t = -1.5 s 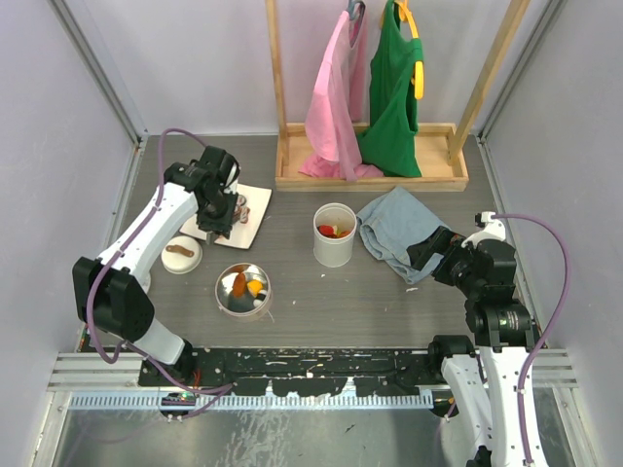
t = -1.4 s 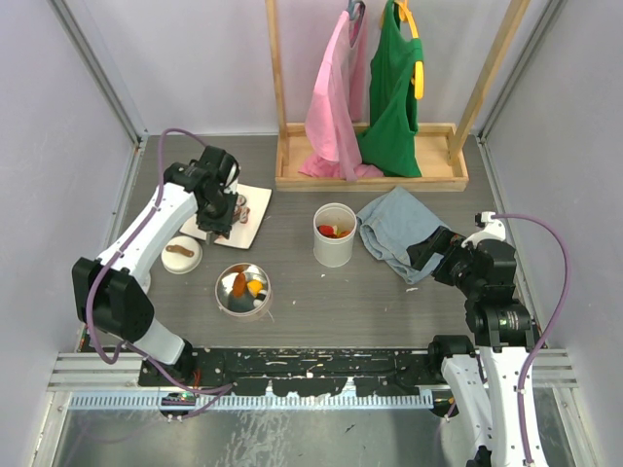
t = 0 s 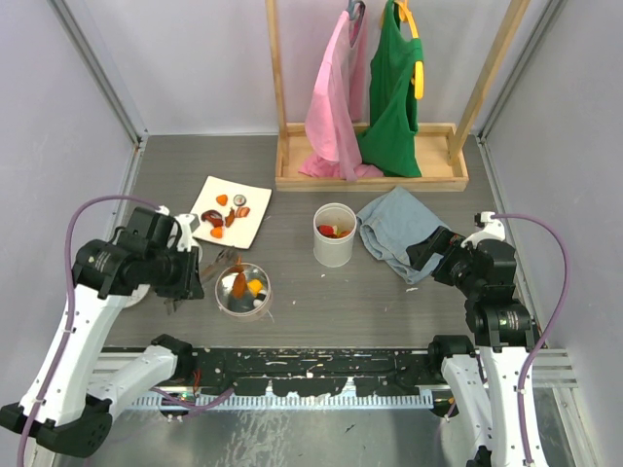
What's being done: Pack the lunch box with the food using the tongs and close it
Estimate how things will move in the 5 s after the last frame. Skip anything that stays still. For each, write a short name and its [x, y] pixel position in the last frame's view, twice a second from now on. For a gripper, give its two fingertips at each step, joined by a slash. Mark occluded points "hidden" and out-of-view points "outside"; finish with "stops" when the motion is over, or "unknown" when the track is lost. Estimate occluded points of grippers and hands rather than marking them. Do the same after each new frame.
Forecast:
metal tongs: [203, 277] [207, 297] [209, 304] [210, 291] [210, 266] [211, 237] [206, 234] [205, 238] [207, 241] [209, 242] [213, 239]
striped salmon piece: [228, 258] [233, 282] [236, 297] [237, 302] stops
robot's left gripper: [192, 293]/[201, 294] [193, 316]/[201, 317] [197, 318]/[208, 320] [193, 309]/[205, 312] [195, 281]/[209, 283] [197, 244]/[212, 247] [191, 245]/[206, 247] [193, 252]/[208, 254] [195, 256]/[206, 257] [197, 254]/[207, 255] [202, 251]/[212, 251]

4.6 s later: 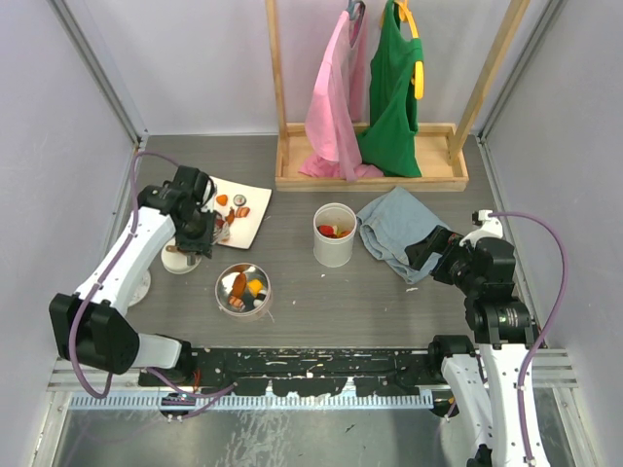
metal tongs: [209, 242] [214, 238] [212, 245] [210, 265] [209, 283] [209, 291] [208, 300] [209, 301] [203, 282] [199, 268] [200, 246]
orange food piece: [219, 233] [226, 228] [230, 231] [232, 249] [235, 267] [237, 282] [239, 298] [247, 305] stops
robot's left gripper: [198, 254]/[208, 255] [204, 249]/[213, 250] [198, 257]/[208, 257] [199, 274]/[209, 274] [199, 297]/[209, 297] [195, 319]/[204, 319] [196, 320]/[206, 320] [194, 317]/[207, 317] [195, 295]/[206, 295] [189, 285]/[200, 284] [191, 262]/[205, 260]
robot's right gripper: [408, 248]/[438, 259] [408, 248]/[438, 259] [414, 245]/[447, 256] [435, 239]/[469, 253] stops

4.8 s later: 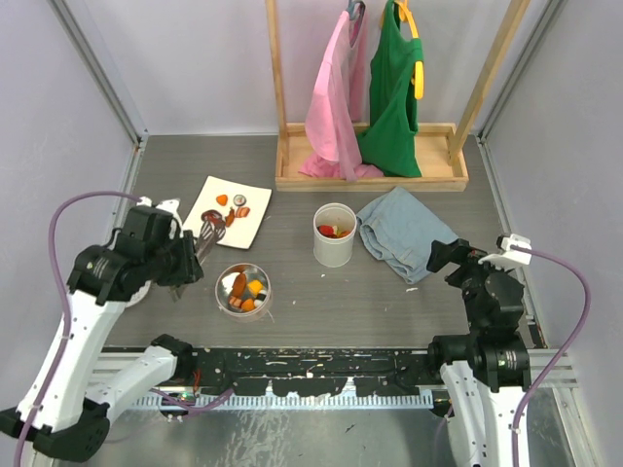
metal tongs: [198, 253] [204, 232] [207, 230] [206, 233] [206, 233] [206, 233] [205, 233] [205, 236] [202, 237] [202, 255] [203, 279]
red sausage piece: [216, 222] [216, 222] [216, 222] [215, 221] [214, 220] [213, 219] [212, 219] [210, 219] [209, 219] [216, 234] [227, 255]
robot's left gripper: [189, 273]/[202, 272] [200, 242]/[215, 240] [199, 248]/[213, 244] [199, 249]/[212, 245] [202, 251]/[214, 247] [197, 251]/[209, 247] [198, 252]/[211, 248] [199, 256]/[211, 253] [196, 255]/[206, 253] [193, 266]/[202, 263] [197, 297]/[206, 295]

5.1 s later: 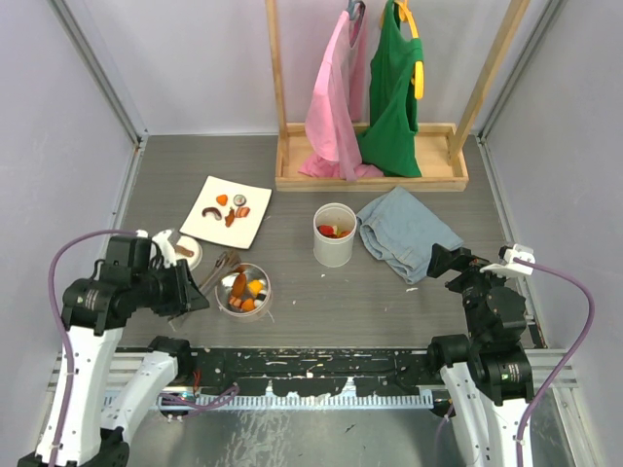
metal tongs: [203, 286] [206, 312] [207, 321] [206, 310] [204, 273] [206, 235] [212, 218] [209, 218] [206, 223] [205, 230] [202, 236]
red sausage piece: [230, 261] [236, 286] [240, 301] stops
robot's left gripper: [198, 304]/[207, 302] [199, 333]/[207, 331] [197, 339]/[208, 337] [193, 330]/[207, 328] [194, 294]/[208, 291] [195, 251]/[210, 249] [206, 235]/[219, 233] [202, 234]/[215, 232] [200, 236]/[212, 235] [202, 248]/[211, 246] [196, 250]/[204, 249]

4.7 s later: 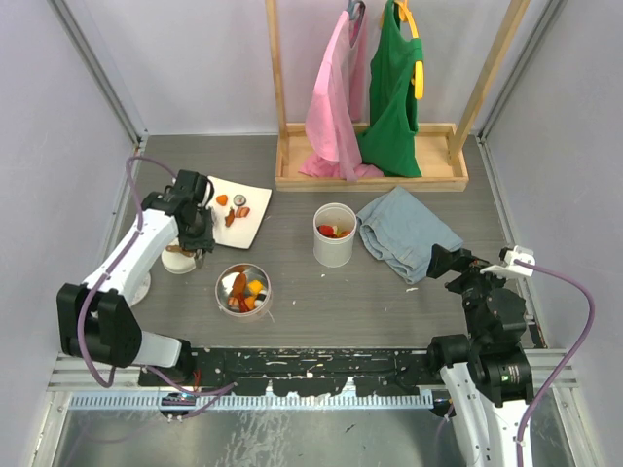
metal tongs: [204, 233] [200, 238] [205, 267] [210, 299] [208, 305] [208, 307] [210, 306] [210, 297] [210, 270] [210, 243] [213, 228]
dark curved food piece: [208, 214] [208, 213] [222, 238] [235, 267] [235, 275] [236, 282] [241, 290] [247, 300] stops
robot's left gripper: [200, 250]/[208, 249] [196, 257]/[204, 255] [203, 285]/[211, 284] [205, 317]/[212, 316] [204, 330]/[211, 330] [201, 324]/[208, 324] [202, 323]/[212, 322] [203, 319]/[212, 318] [204, 284]/[213, 283] [202, 259]/[212, 258] [205, 244]/[216, 244]

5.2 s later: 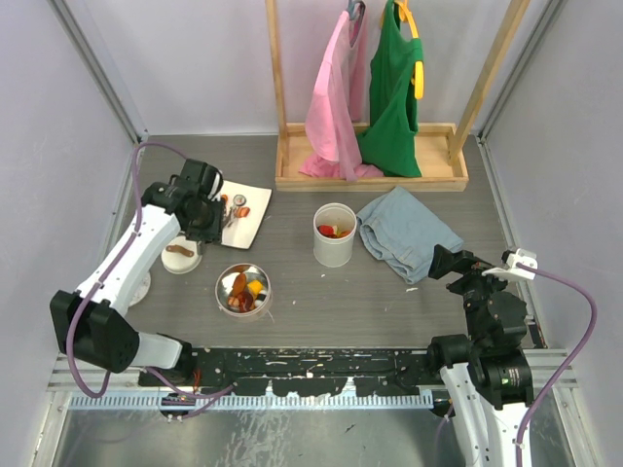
metal tongs: [216, 224] [216, 225] [214, 229] [215, 228] [214, 229] [211, 233] [209, 244] [205, 273] [202, 294] [198, 305] [196, 308]
small brown chicken wing: [230, 218] [230, 218] [230, 216] [228, 215] [226, 215] [224, 216] [227, 223] [230, 248] [229, 268] [224, 283] [221, 290]
robot's left gripper: [207, 240]/[219, 240] [207, 239]/[219, 239] [205, 241]/[217, 242] [208, 243]/[219, 243] [207, 246]/[215, 246] [204, 245]/[212, 245] [201, 259]/[209, 259] [199, 290]/[207, 289] [197, 312]/[205, 312] [191, 322]/[200, 321] [188, 324]/[197, 323]

